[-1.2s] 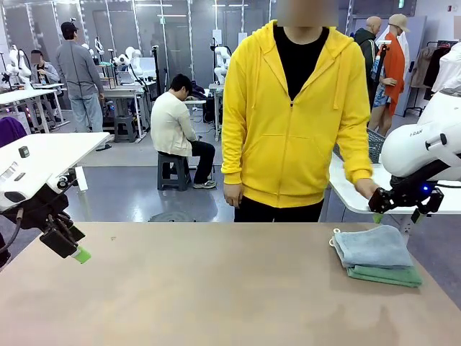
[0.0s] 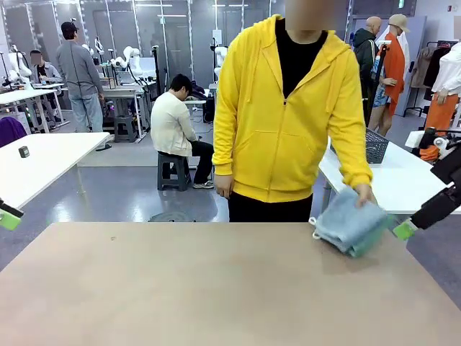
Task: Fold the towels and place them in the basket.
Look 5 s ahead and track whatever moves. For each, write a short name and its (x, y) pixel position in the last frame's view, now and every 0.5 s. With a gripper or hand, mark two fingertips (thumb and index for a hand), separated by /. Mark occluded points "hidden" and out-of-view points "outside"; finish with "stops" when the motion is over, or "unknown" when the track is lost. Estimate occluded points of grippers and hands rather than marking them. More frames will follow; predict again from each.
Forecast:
light blue towel: (349, 220) (320, 171) (342, 134) (361, 130) (358, 138) stops
green towel: (360, 231) (331, 177) (346, 140) (362, 133) hidden hidden hidden hidden hidden hidden hidden
hand on the left: (231, 192)/(228, 199) (227, 207)/(223, 212) (267, 205)/(262, 210) (298, 193)/(292, 198) (302, 188)/(296, 192) (309, 184)/(303, 189) (316, 186)/(310, 191) (314, 188)/(308, 193) (311, 194)/(303, 201) (311, 197)/(304, 203) (311, 188)/(305, 193)
hand on the right: (357, 206)/(372, 208) (327, 157)/(336, 157) (332, 123)/(342, 122) (350, 121)/(359, 118) (353, 132)/(366, 125) (349, 136)/(358, 137) (334, 124)/(336, 127) outside outside outside outside
robot's left gripper: (19, 226)/(23, 218) outside outside outside stops
robot's right gripper: (413, 223)/(398, 233) (423, 234)/(421, 239) outside outside stops

